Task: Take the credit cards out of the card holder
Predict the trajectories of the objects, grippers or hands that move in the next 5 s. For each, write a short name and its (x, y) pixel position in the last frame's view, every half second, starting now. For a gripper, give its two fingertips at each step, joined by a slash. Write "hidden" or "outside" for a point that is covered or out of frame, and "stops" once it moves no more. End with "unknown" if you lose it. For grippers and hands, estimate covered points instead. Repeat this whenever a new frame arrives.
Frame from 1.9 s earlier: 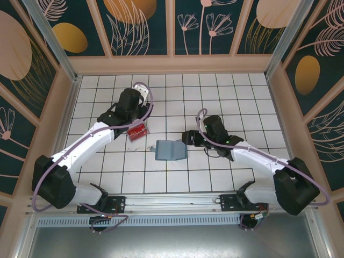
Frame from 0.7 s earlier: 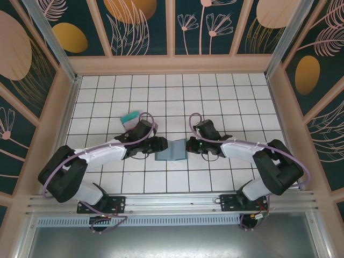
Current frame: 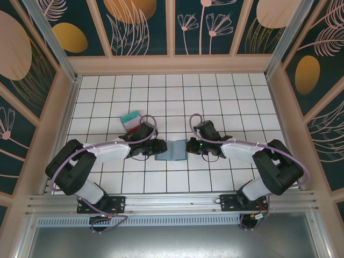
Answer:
robot's left gripper: (160, 149)/(167, 148) (163, 150)/(171, 148) (169, 148)/(177, 146) (178, 146)/(183, 145) (175, 144)/(180, 143) (179, 148)/(184, 147) (165, 141)/(168, 140) (163, 149)/(164, 149) stops
robot's right gripper: (186, 146)/(186, 146) (186, 146)/(186, 146) (186, 146)/(186, 146) (186, 146)/(186, 146) (187, 142)/(191, 143) (187, 141)/(191, 142) (184, 137)/(187, 138) (176, 143)/(177, 143) (172, 144)/(174, 145) (172, 146)/(174, 147) (172, 147)/(172, 147)

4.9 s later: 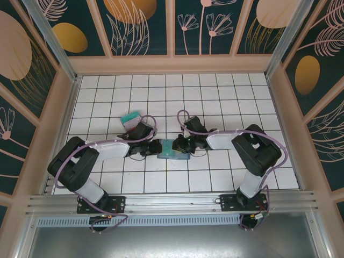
teal VIP card: (168, 148) (169, 148) (174, 147) (180, 146) (183, 143) (181, 135) (179, 130) (177, 127) (175, 125) (172, 124) hidden
robot's left gripper: (161, 150)/(162, 149) (161, 149)/(162, 149) (162, 149)/(162, 149) (162, 149)/(162, 149) (158, 148)/(163, 147) (164, 129)/(169, 126) (169, 126)/(172, 124) (171, 125)/(173, 123) (172, 123)/(173, 123) (165, 118)/(165, 118) (146, 113)/(146, 113)
robot's right gripper: (172, 147)/(173, 147) (173, 147)/(173, 147) (178, 147)/(178, 147) (185, 147)/(185, 147) (187, 140)/(188, 140) (185, 134)/(185, 134) (184, 127)/(184, 127) (183, 126)/(183, 126) (183, 126)/(183, 126) (181, 128)/(188, 130) (183, 128)/(191, 129)

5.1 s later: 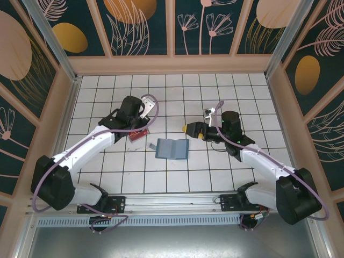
robot's left gripper: (144, 113)/(144, 113) (135, 113)/(135, 114) (134, 113)/(134, 113) (133, 116)/(134, 117) (127, 108)/(133, 115) (120, 100)/(132, 110) (122, 93)/(134, 94) (135, 125)/(143, 123) (150, 137)/(157, 135) (158, 146)/(165, 143) (159, 150)/(166, 148)
robot's right gripper: (183, 128)/(191, 128) (184, 131)/(192, 131) (184, 131)/(192, 131) (184, 132)/(192, 132) (184, 132)/(193, 132) (185, 132)/(194, 133) (187, 137)/(193, 138) (185, 147)/(189, 147) stops

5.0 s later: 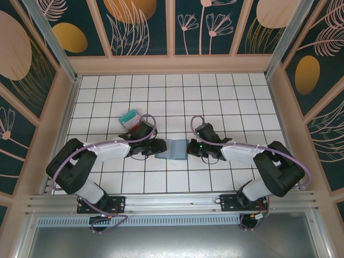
robot's left gripper: (159, 150)/(166, 148) (162, 150)/(169, 148) (163, 150)/(173, 148) (160, 144)/(170, 142) (160, 148)/(170, 146) (164, 148)/(176, 146) (164, 145)/(179, 143) (159, 142)/(166, 141) (158, 148)/(161, 148) stops
robot's right gripper: (187, 148)/(187, 148) (187, 148)/(187, 148) (187, 148)/(187, 148) (186, 149)/(186, 149) (186, 149)/(186, 149) (186, 149)/(186, 149) (186, 149)/(186, 149) (185, 142)/(187, 142) (177, 141)/(178, 141) (171, 146)/(172, 146) (170, 147)/(171, 148)

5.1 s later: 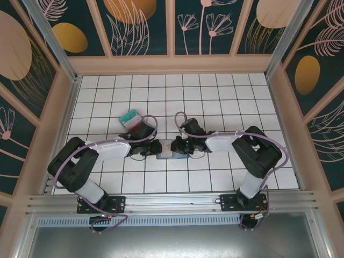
white patterned card: (166, 148) (168, 148) (174, 146) (177, 142) (175, 137) (172, 132) hidden hidden hidden hidden hidden
robot's left gripper: (160, 150)/(162, 149) (160, 149)/(161, 149) (160, 149)/(161, 149) (160, 144)/(166, 142) (166, 130)/(170, 127) (168, 129)/(170, 128) (167, 126)/(167, 126) (154, 120)/(154, 120) (145, 117)/(145, 117) (136, 120)/(136, 120) (137, 121)/(138, 121)
robot's right gripper: (170, 148)/(171, 148) (172, 148)/(172, 148) (178, 146)/(178, 146) (182, 140)/(182, 140) (179, 132)/(179, 132) (177, 130)/(178, 130) (176, 131)/(180, 133) (176, 132)/(184, 133) (176, 132)/(185, 132) (177, 132)/(186, 132) (179, 130)/(188, 131)

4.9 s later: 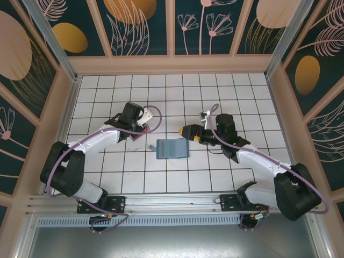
robot's left gripper: (137, 121)/(137, 121) (135, 116)/(139, 121) (131, 107)/(143, 117) (136, 106)/(148, 108) (147, 129)/(155, 127) (158, 144)/(163, 143) (159, 148)/(165, 146) (158, 147)/(163, 145) (160, 148)/(165, 147) (161, 148)/(173, 145) (163, 148)/(177, 145)
robot's right gripper: (179, 131)/(188, 131) (180, 130)/(188, 131) (181, 130)/(190, 131) (188, 140)/(191, 141) (186, 146)/(188, 147) stops

